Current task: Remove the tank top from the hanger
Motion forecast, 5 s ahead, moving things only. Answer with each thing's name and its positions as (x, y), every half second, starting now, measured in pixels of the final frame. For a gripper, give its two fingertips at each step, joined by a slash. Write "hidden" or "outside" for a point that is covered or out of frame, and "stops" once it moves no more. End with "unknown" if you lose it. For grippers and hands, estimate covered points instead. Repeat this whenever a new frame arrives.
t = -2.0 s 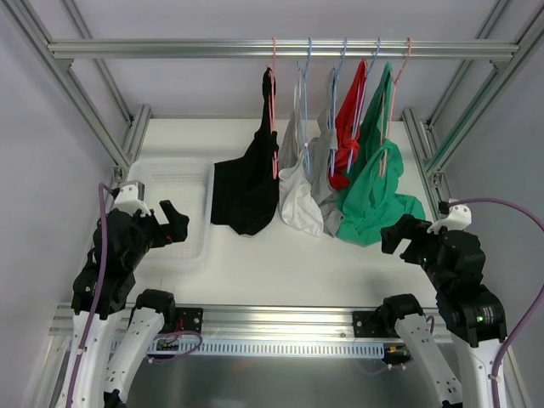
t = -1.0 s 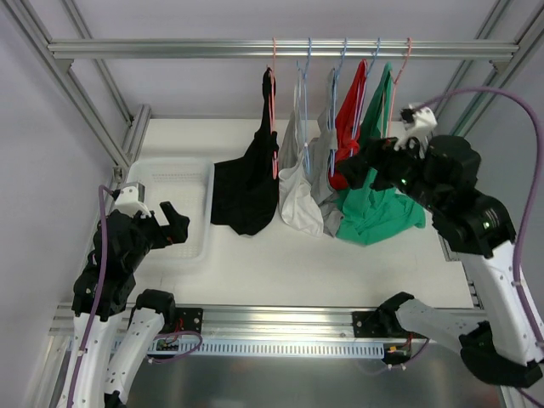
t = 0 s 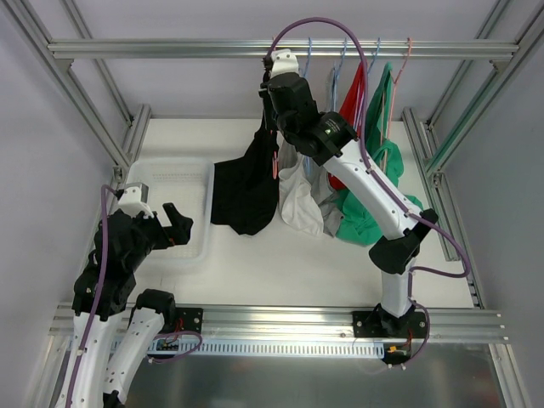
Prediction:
black tank top: (249, 181) (249, 181) (249, 177) (252, 173) (258, 187) (284, 230) (298, 253) (298, 253) (298, 252) (298, 252) (300, 265)
pink wire hanger: (274, 115) (274, 115) (274, 111) (277, 110) (292, 152) (335, 213) (359, 244) (359, 243) (360, 245) (356, 252) (319, 215)
robot's left gripper: (160, 222)/(191, 219) (162, 222)/(193, 220) (163, 223)/(194, 221) (163, 223)/(194, 221) (173, 215)/(202, 217) (255, 187)/(275, 204) (304, 188)/(316, 201) (294, 184)/(310, 201) (304, 193)/(306, 194) (252, 180)/(253, 180) (277, 250)/(277, 250)
robot's right gripper: (269, 109)/(275, 108) (270, 105)/(276, 105) (273, 103)/(273, 103) (275, 89)/(275, 89) (290, 141)/(290, 141) (351, 219)/(351, 219) (366, 248)/(366, 248) (366, 243)/(366, 243) (367, 242)/(367, 242) (384, 274)/(384, 274) (325, 222)/(325, 222)

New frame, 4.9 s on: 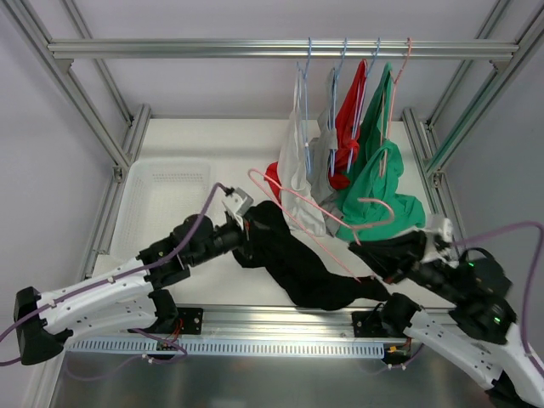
black tank top: (302, 265) (293, 262) (288, 260) (288, 260) (288, 260) (288, 260) (290, 259) (275, 252) (201, 188) (170, 201) (142, 168)
pink wire hanger: (327, 224) (286, 176) (267, 132) (268, 107) (266, 105) (262, 110) stops
robot's left gripper: (275, 231)/(275, 231) (265, 253)/(265, 254) (241, 234)/(265, 250) (230, 234)/(255, 249) (229, 235)/(254, 251) (246, 242)/(272, 258) (282, 253)/(307, 270) (272, 242)/(273, 243) (184, 160)/(185, 160) (142, 176)/(143, 175) (114, 136)/(115, 135)
robot's right gripper: (349, 242)/(349, 242) (306, 176)/(306, 176) (266, 162)/(266, 162) (265, 90)/(265, 90) (259, 103)/(262, 103) (273, 133)/(308, 127) (355, 198)/(386, 187) (350, 212)/(379, 197) (351, 213)/(380, 198) (334, 210)/(363, 195) (324, 208)/(353, 193)

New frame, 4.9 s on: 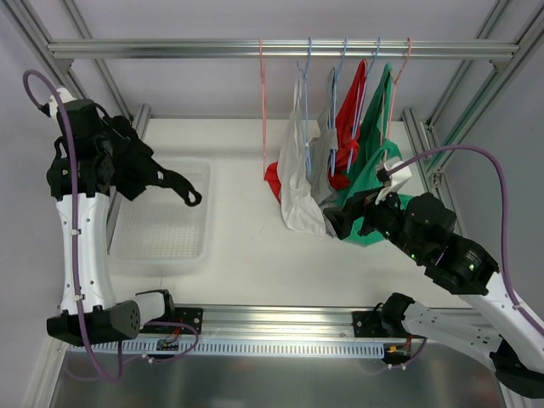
black tank top: (139, 165) (165, 193) (172, 212) stops
white tank top: (298, 180) (298, 180) (298, 180) (298, 178) (298, 173) (301, 182) (318, 212) (335, 237) stops
blue wire hanger: (305, 110) (305, 110) (305, 110) (306, 109) (308, 101) (313, 128) (341, 191) (375, 236) (381, 240) (381, 237) (380, 234)
robot's left gripper: (115, 138)/(116, 137) (144, 163)/(145, 162) (161, 170)/(192, 160) (171, 218)/(202, 218) (171, 219)/(202, 219) (184, 216)/(212, 221) (240, 188)/(263, 206) (305, 172)/(323, 190) (318, 178)/(330, 191) (321, 185)/(329, 193) (327, 186)/(331, 191)
robot's right gripper: (324, 209)/(354, 194) (320, 207)/(349, 192) (311, 146)/(345, 138) (304, 111)/(311, 110) (307, 106)/(307, 106) (313, 120)/(313, 120) (355, 204)/(355, 204) (387, 251)/(387, 251) (393, 252)/(393, 252) stops

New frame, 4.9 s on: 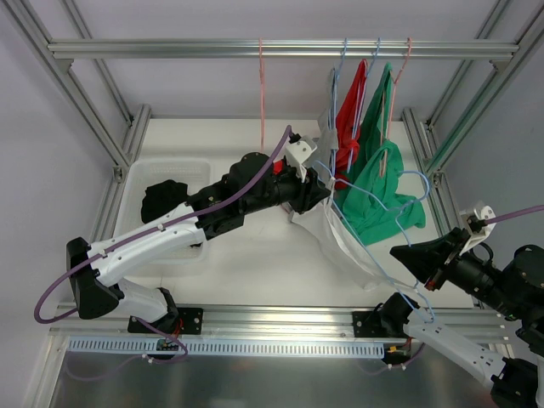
white tank top: (337, 239) (335, 237) (332, 235) (332, 234) (332, 236) (327, 239) (316, 241) (315, 243) stops
blue wire hanger: (380, 234) (378, 236) (377, 239) (382, 246) (384, 248) (374, 207) (353, 132) (331, 123) (308, 115) (291, 106) (287, 107)
robot's left gripper: (326, 186)/(331, 191) (328, 189)/(329, 189) (311, 180)/(311, 181) (306, 177)/(307, 178) (289, 173)/(290, 173) (301, 221)/(302, 221) (292, 257)/(292, 257) (262, 237)/(281, 258) (250, 235)/(272, 255) (249, 237)/(271, 257) (263, 242)/(285, 261)
robot's right gripper: (393, 248)/(393, 248) (387, 246)/(387, 246) (391, 249)/(391, 249) (392, 256)/(392, 256) (403, 271)/(403, 271) (386, 246)/(386, 246) (358, 168)/(358, 168) (350, 169)/(350, 169) (307, 124)/(307, 124) (287, 110)/(287, 110) (291, 137)/(324, 129)

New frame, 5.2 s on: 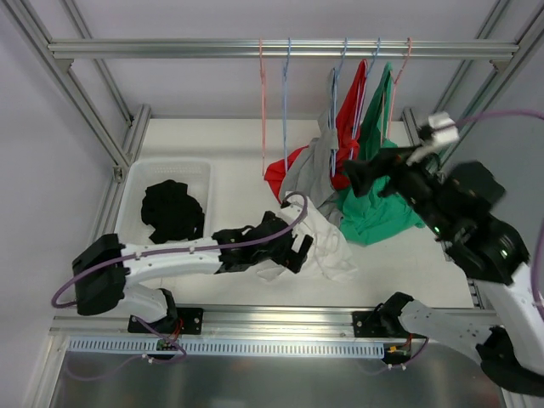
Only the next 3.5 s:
white tank top: (313, 245) (313, 245) (284, 259) (229, 207) (173, 191) (178, 216) stops
robot's left gripper: (281, 240)/(306, 256) (309, 234)/(335, 245) (286, 246)/(287, 247) (227, 190)/(228, 190) (157, 169)/(158, 168) (162, 209)/(189, 192) (135, 211)/(170, 207) (138, 226)/(173, 224)
robot's right gripper: (344, 161)/(379, 149) (379, 215)/(410, 201) (380, 227)/(409, 211) (380, 227)/(408, 211) (378, 227)/(405, 208) (354, 216)/(384, 204) (389, 219)/(427, 215) (404, 237)/(442, 235)

